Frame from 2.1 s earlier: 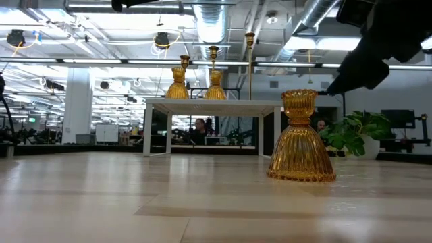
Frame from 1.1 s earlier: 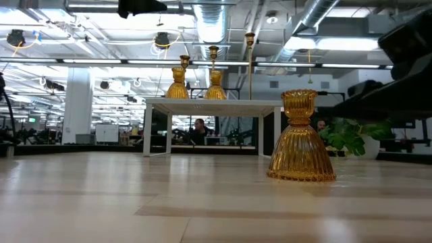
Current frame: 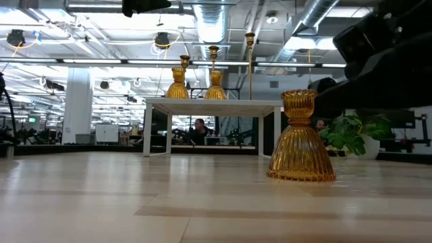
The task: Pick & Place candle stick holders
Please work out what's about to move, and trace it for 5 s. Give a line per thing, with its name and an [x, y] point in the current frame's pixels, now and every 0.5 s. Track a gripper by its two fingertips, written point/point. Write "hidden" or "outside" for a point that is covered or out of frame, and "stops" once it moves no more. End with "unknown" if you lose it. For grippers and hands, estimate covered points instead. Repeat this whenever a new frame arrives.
amber ribbed glass candlestick holder: [300, 137] [300, 137] [297, 133] [294, 128] [280, 78] [270, 56] [259, 68] [248, 85] stops
robot's left gripper: [169, 4]/outside [169, 4]/outside [169, 4]/outside [169, 4]/outside [166, 0]/outside outside stops
robot's right gripper: [317, 103]/[288, 112] [304, 111]/[276, 120] [292, 112]/[272, 119] [283, 107]/[273, 111] [269, 59]/[267, 65] [261, 40]/[262, 43] [246, 59]/[248, 61] [239, 76]/[241, 77] [239, 77]/[242, 79] [239, 72]/[246, 76] [254, 50]/[262, 55]

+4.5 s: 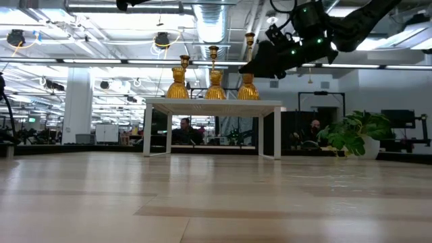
robot's left gripper: outside outside outside outside outside [144, 2]/[144, 2] [119, 10]/[119, 10] [118, 29]/[118, 29] [118, 57]/[118, 57] [117, 72]/[117, 72] [117, 78]/[117, 77]
robot's right gripper: [239, 72]/[246, 76] [254, 50]/[262, 55] [276, 20]/[285, 27] outside outside/[330, 2] outside [346, 1]/[346, 1] [337, 38]/[337, 38] [338, 54]/[338, 54] [344, 58]/[344, 58] [345, 58]/[345, 58]

